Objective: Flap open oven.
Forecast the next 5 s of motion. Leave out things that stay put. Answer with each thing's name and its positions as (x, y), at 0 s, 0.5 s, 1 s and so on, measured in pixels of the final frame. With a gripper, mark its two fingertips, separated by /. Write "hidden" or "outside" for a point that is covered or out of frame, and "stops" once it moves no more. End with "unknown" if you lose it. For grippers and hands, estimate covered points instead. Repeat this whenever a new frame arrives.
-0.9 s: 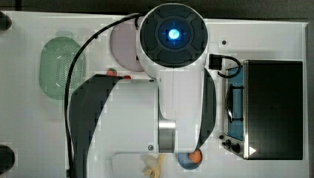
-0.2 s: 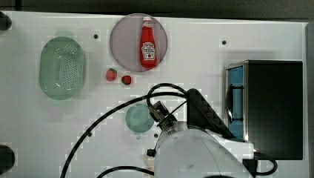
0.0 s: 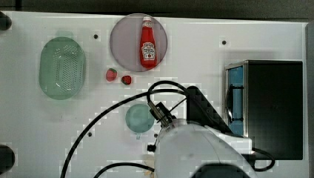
blue oven door with black handle: (235, 102) (235, 102) (235, 102) (235, 102) (235, 102) (235, 102) (235, 102) (234, 102) (227, 102) (215, 102) (209, 101)
gripper: (182, 138)/(166, 117) (180, 131)/(173, 122) (202, 124)/(194, 117) (244, 118)/(234, 114) (254, 113)/(245, 111) (249, 112)/(240, 111) (245, 110)/(236, 109) (242, 108)/(234, 108) (228, 105)/(220, 105) (207, 101)/(200, 102) (190, 106)/(185, 107)

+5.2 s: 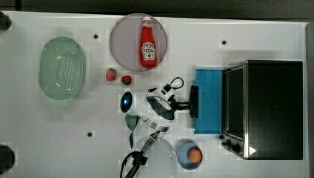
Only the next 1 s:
gripper: (189, 107)/(184, 107) (179, 102)/(173, 100) (173, 91)/(168, 85)

